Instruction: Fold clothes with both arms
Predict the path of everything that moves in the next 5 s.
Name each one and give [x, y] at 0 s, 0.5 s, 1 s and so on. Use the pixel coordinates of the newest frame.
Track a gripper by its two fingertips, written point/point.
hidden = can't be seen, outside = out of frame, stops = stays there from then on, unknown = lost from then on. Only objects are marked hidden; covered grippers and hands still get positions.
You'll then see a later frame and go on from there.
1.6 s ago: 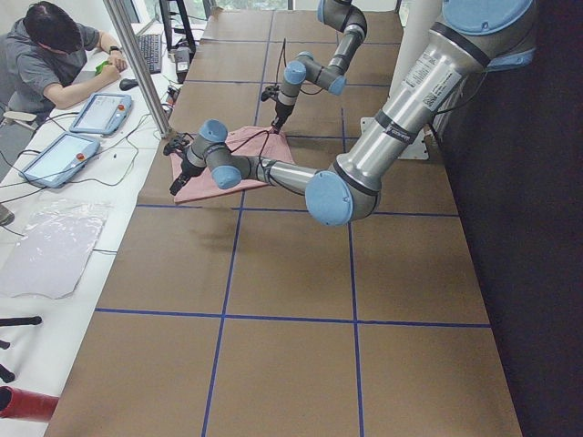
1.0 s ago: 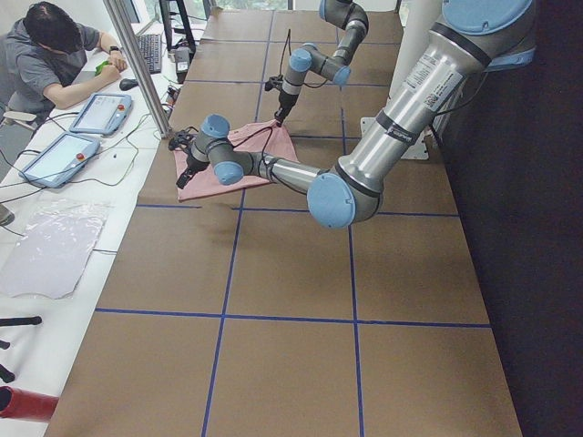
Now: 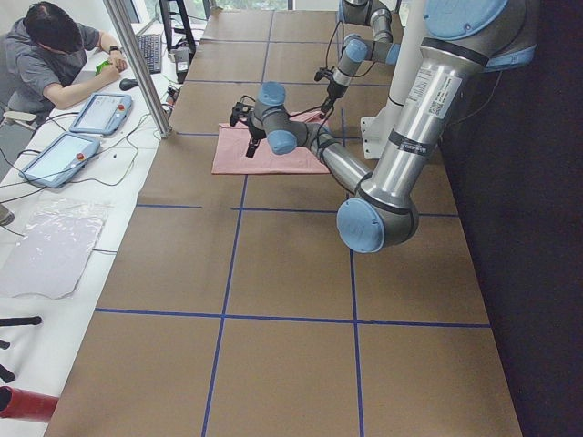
pink shirt: [272, 146] [273, 145] [274, 145] [275, 145] [275, 145] [275, 145] [277, 144] [285, 140] [293, 136] stops
robot's left gripper: [252, 156]/[259, 138] [309, 154]/[308, 136] [327, 168]/[324, 156] [336, 172]/[333, 160] [337, 173]/[334, 162] [337, 173]/[334, 164] [336, 172]/[335, 166] [336, 164]/[336, 163] [342, 138]/[342, 138] [350, 116]/[350, 115] [320, 120]/[320, 120]
robot's right gripper: [321, 119]/[322, 119] [324, 120]/[324, 119] [324, 119]/[324, 119] [324, 119]/[324, 119] [324, 118]/[324, 118] [324, 118]/[324, 118] [324, 118]/[324, 118] [324, 118]/[324, 117] [335, 104]/[335, 103] [346, 89]/[346, 89] [330, 90]/[330, 90]

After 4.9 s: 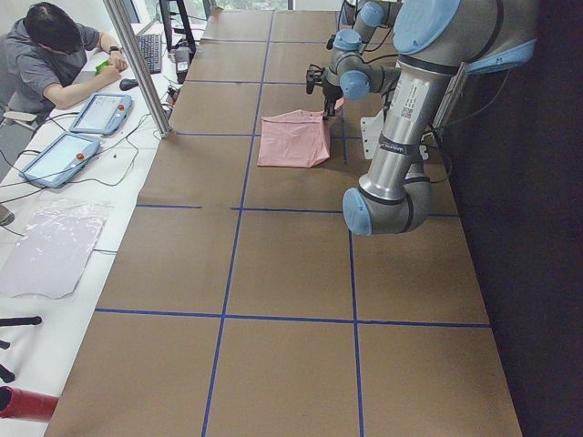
pink shirt: [295, 138] [288, 141] [281, 143] [279, 143] stops
robot's left gripper: [326, 120]/[326, 119] [294, 127]/[294, 126] [250, 148]/[250, 148] [218, 165]/[225, 153] [218, 162]/[230, 147] [194, 184]/[215, 171] [203, 264]/[228, 243] [239, 325]/[256, 294] [256, 325]/[269, 292] stops
robot's right gripper: [334, 90]/[334, 90] [304, 98]/[304, 98] [264, 113]/[265, 111] [237, 106]/[243, 97] [238, 84]/[242, 74] [251, 32]/[249, 24] outside [297, 4]/outside [297, 12]/[296, 5] [299, 11]/[298, 3] [304, 12]/[303, 4]

